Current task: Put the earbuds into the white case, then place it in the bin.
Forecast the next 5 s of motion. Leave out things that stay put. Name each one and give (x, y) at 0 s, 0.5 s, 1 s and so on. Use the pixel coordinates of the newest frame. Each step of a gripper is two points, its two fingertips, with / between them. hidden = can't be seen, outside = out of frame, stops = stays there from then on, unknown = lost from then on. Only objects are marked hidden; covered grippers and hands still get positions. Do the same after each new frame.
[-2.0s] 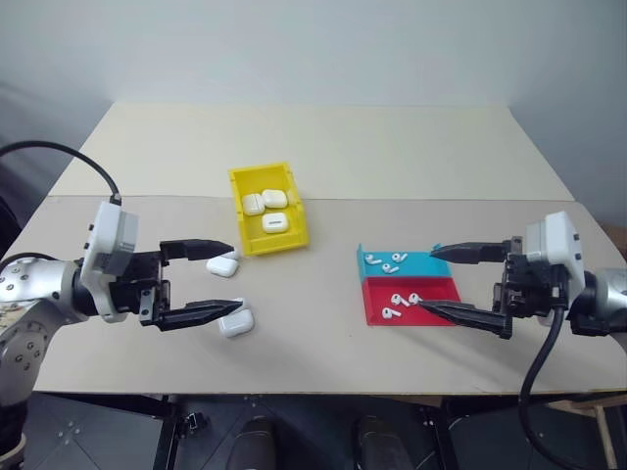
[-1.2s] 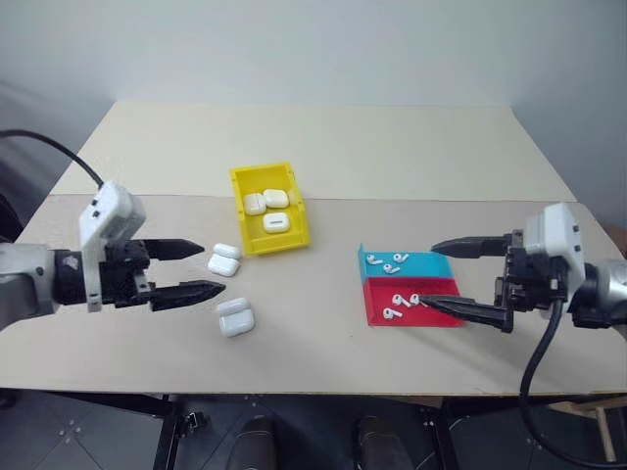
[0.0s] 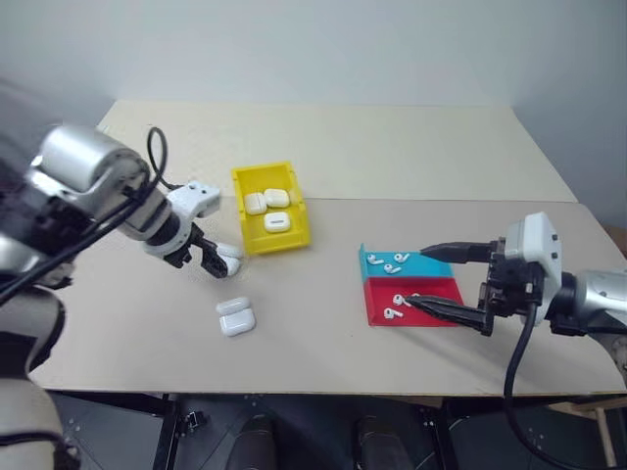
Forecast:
white earbud case: (224, 259) (224, 259) (224, 259) (224, 259) (226, 259) (227, 258) (224, 212) (248, 163) (274, 195) (300, 228) (322, 242)
left gripper: (221, 261)/(224, 276) (238, 273)/(212, 269) (243, 273)/(211, 268) (245, 271)/(213, 265) (243, 269)/(214, 264) (242, 267)/(215, 262) (245, 228)/(216, 223) (273, 176)/(251, 146) (296, 216)/(284, 180) (320, 255)/(318, 214) (340, 270)/(338, 228)
right gripper: (419, 252)/(404, 299) (420, 252)/(404, 299) (422, 253)/(406, 299) (423, 254)/(408, 301) (424, 254)/(409, 302) (424, 256)/(410, 304) (424, 258)/(409, 305) (426, 251)/(410, 300) (423, 254)/(412, 302) (419, 258)/(414, 305) (419, 285)/(416, 310)

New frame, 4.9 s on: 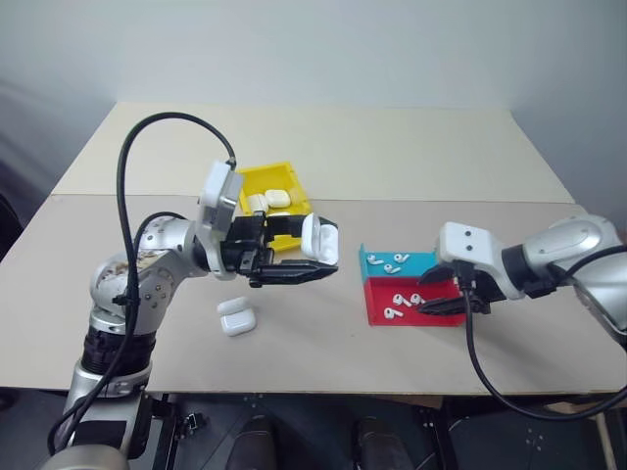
white earbud case: (320, 241) (327, 247) (329, 247) (328, 249) (327, 249) (332, 232) (341, 222) (345, 222) (345, 222) (341, 223) (332, 225)
white earbud: (417, 300) (417, 300) (417, 300) (417, 300) (421, 298) (419, 225) (375, 190) (350, 200) (353, 210) (350, 216) (340, 217)
left gripper: (339, 268)/(337, 226) (346, 275)/(344, 233) (348, 275)/(345, 233) (347, 277)/(343, 234) (346, 277)/(343, 234) (351, 261)/(349, 218) (360, 251)/(358, 208) (363, 252)/(361, 209) (362, 253)/(362, 210) (358, 254)/(359, 211) (350, 255)/(349, 212)
right gripper: (418, 282)/(416, 309) (419, 299)/(416, 314) (417, 299)/(415, 311) (417, 299)/(415, 307) (419, 297)/(417, 304) (417, 221)/(411, 231) (373, 183)/(364, 195) (347, 192)/(338, 205) (355, 189)/(339, 219) (366, 196)/(349, 232) (379, 219)/(376, 246)

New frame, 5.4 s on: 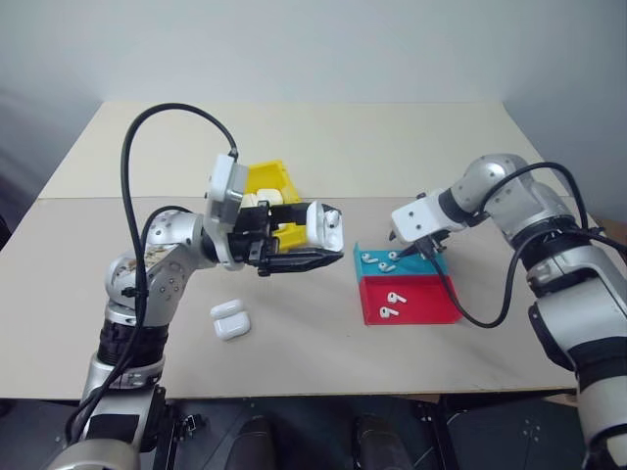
white earbud case: (325, 227) (321, 228) (319, 230) (318, 232) (316, 223) (313, 208) (334, 196) (347, 192) (346, 190) (345, 190) (357, 199)
white earbud: (332, 217) (328, 219) (326, 220) (325, 222) (323, 213) (320, 199) (340, 187) (353, 183) (353, 182) (353, 182) (364, 192)
white earbud: (396, 256) (391, 255) (389, 255) (389, 255) (400, 227) (418, 181) (385, 181) (351, 198) (354, 200) (353, 200) (364, 209)
left gripper: (344, 256)/(341, 212) (341, 257)/(337, 214) (340, 258)/(335, 215) (338, 260)/(333, 217) (336, 250)/(331, 209) (333, 233)/(328, 195) (352, 223)/(347, 184) (362, 220)/(360, 181) (362, 218)/(360, 179) (363, 217)/(360, 178) (373, 225)/(370, 188)
right gripper: (390, 238)/(397, 257) (391, 247)/(398, 260) (388, 250)/(394, 260) (388, 251)/(391, 259) (399, 224)/(399, 232) (418, 177)/(411, 188) (386, 172)/(377, 182) (352, 183)/(342, 193) (353, 186)/(336, 214) (383, 182)/(368, 221) (350, 163)/(344, 181)

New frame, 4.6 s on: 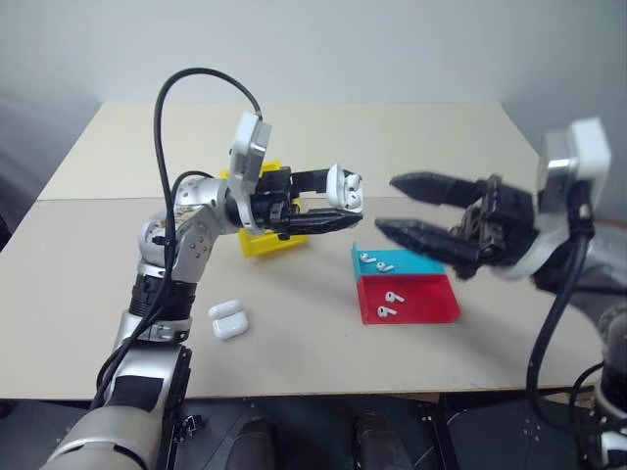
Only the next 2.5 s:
white earbud case: (345, 190) (360, 201) (362, 208) (353, 198) (303, 185) (268, 179)
white earbud: (353, 182) (367, 194) (367, 202) hidden hidden hidden
white earbud: (353, 200) (367, 211) (366, 217) hidden hidden hidden
left gripper: (363, 216)/(361, 178) (376, 227)/(373, 190) (376, 232)/(372, 197) (365, 221)/(360, 184) (316, 198)/(298, 178) (285, 183)/(254, 177)
right gripper: (389, 181)/(374, 222) (340, 158)/(337, 171) (344, 189)/(343, 195) (372, 193)/(371, 199) (388, 208)/(386, 213) (394, 215)/(391, 220)

